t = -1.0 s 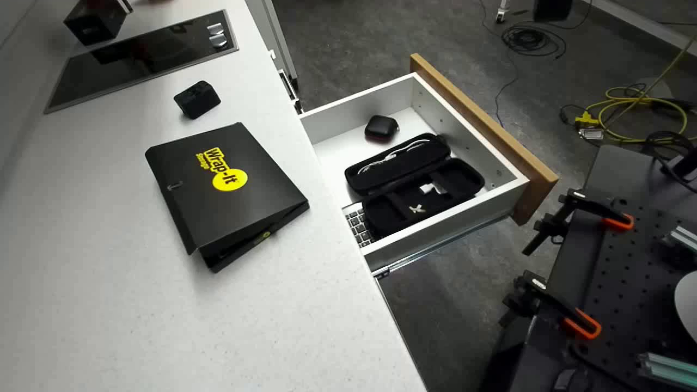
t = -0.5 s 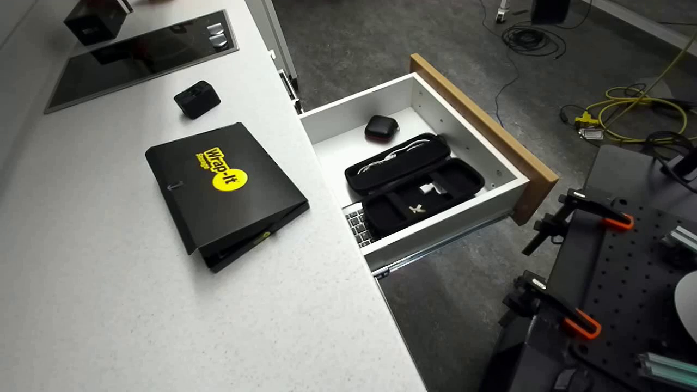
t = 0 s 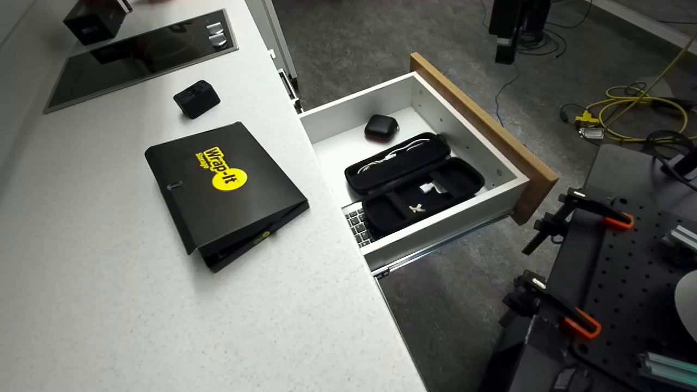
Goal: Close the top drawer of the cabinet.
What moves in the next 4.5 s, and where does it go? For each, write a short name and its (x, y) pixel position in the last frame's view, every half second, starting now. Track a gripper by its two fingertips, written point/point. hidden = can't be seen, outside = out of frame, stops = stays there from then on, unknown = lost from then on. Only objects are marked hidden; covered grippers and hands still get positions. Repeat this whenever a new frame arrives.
white drawer with wooden front: (414, 168) (414, 168) (414, 168) (414, 168) (405, 171) (372, 183) (340, 195) (307, 207) (275, 219) (258, 225)
black robot gripper: (504, 62)/(535, 38) (496, 77)/(533, 50) (494, 78)/(533, 52) (489, 87)/(529, 66) (466, 110)/(505, 94) (436, 123)/(475, 111) (407, 137)/(444, 129) (376, 151)/(413, 145) (345, 165)/(382, 159) (329, 173)/(365, 167)

